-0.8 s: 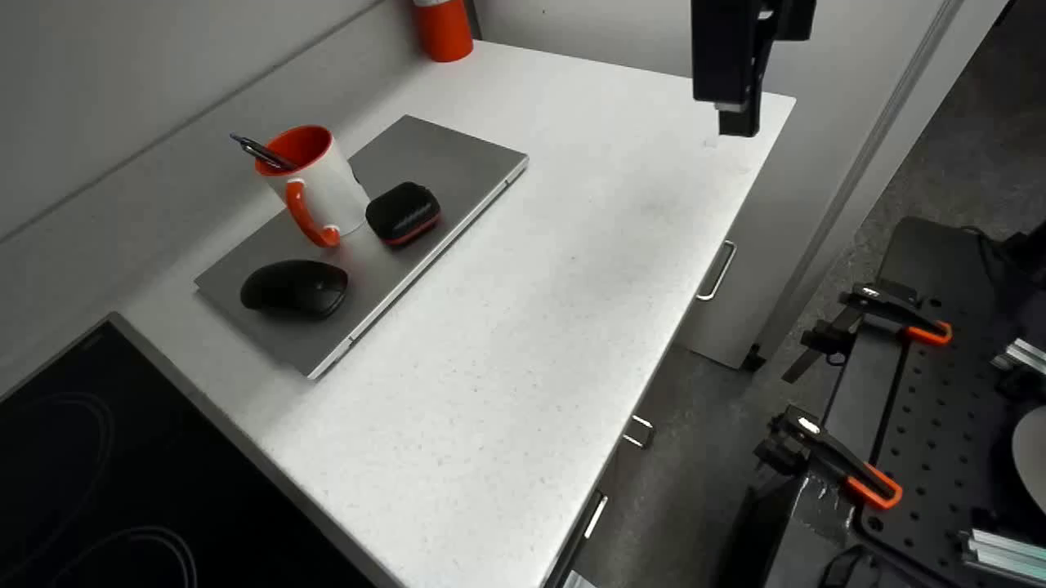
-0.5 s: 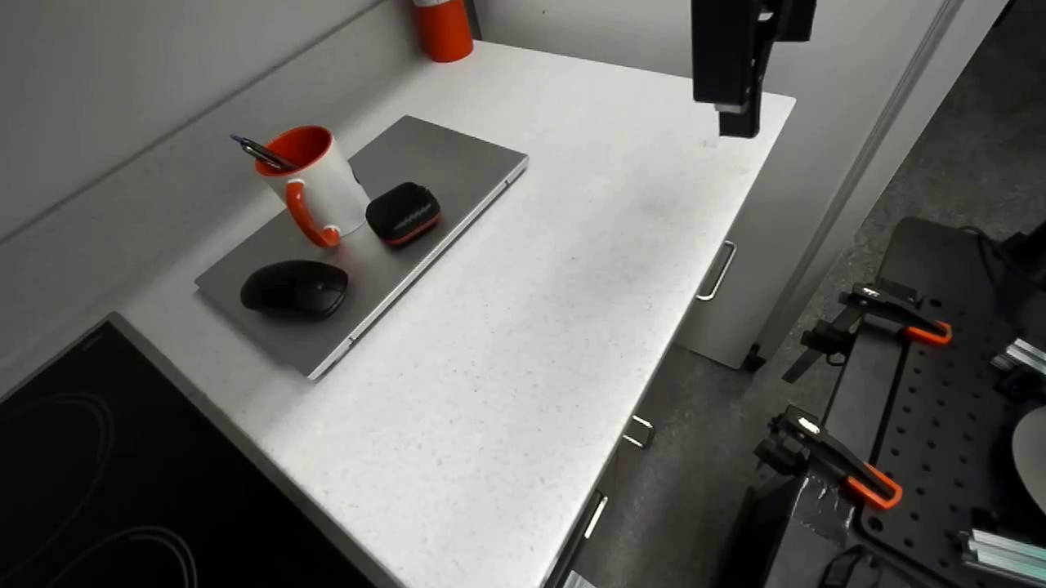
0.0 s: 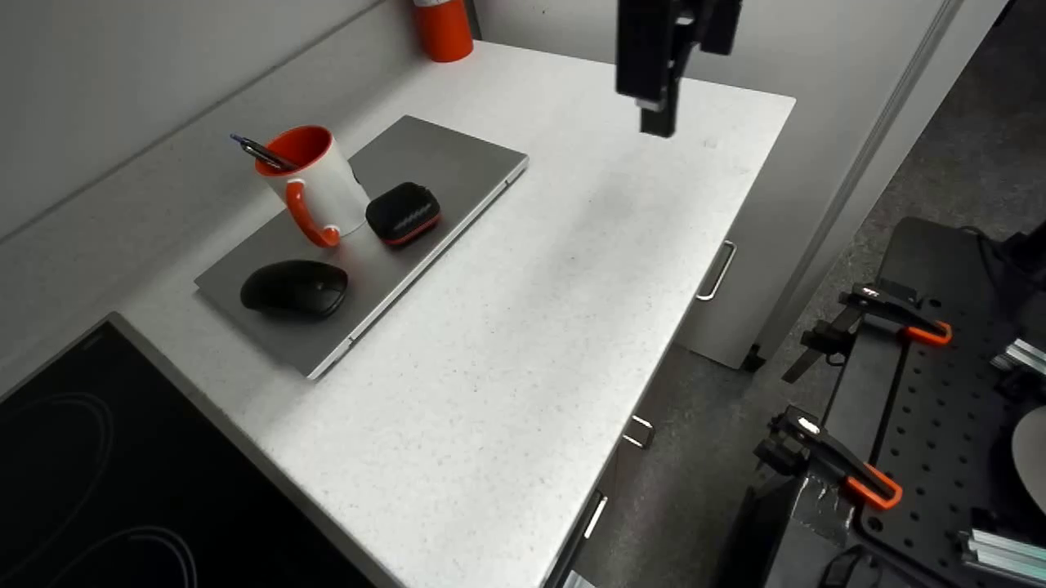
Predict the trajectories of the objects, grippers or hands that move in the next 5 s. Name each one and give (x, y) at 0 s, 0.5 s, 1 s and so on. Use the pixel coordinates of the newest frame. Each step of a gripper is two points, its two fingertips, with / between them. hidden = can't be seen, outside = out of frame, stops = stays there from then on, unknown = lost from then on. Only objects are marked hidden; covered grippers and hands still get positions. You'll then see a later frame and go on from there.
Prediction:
gripper: (712, 49)/(659, 124) (588, 107)/(533, 158) (579, 108)/(524, 157) (481, 89)/(404, 120) (415, 86)/(325, 107) (416, 83)/(327, 104) (392, 77)/(310, 103) (329, 82)/(238, 109) (307, 106)/(225, 139) (291, 104)/(210, 136) (283, 107)/(201, 140)

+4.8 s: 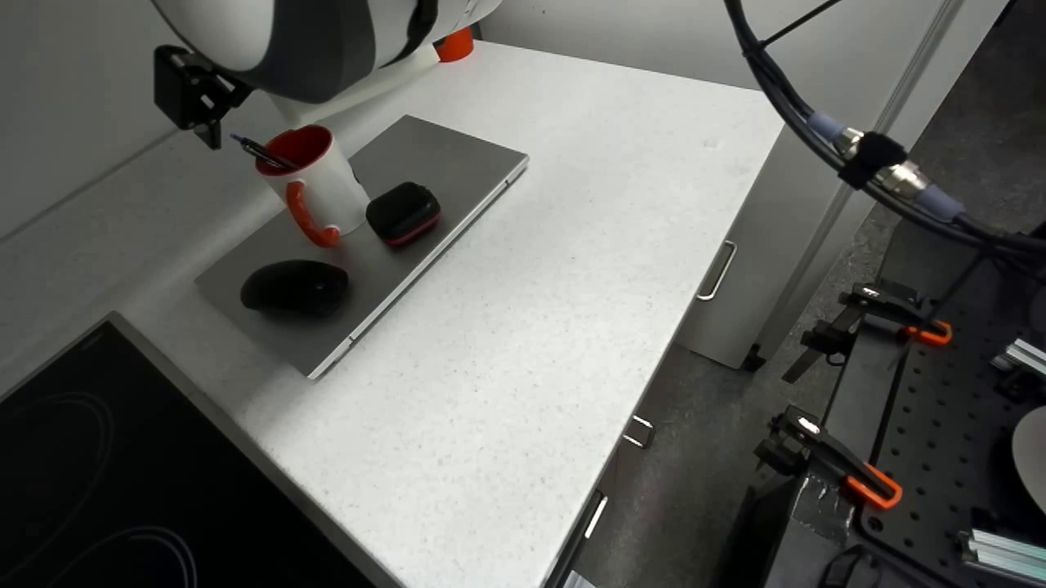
black pen: (283, 165) (283, 165) (283, 165) (283, 165) (275, 162) (268, 109) (284, 35) (399, 20) (473, 87) (492, 137) (492, 140)
gripper: (290, 108)/(209, 139) (272, 101)/(191, 136) (269, 116)/(198, 157) (252, 134)/(214, 159) (232, 136)/(224, 141) (186, 55)/(181, 58) outside outside (430, 48)/(427, 51) (447, 90)/(438, 100) (456, 71)/(418, 101)

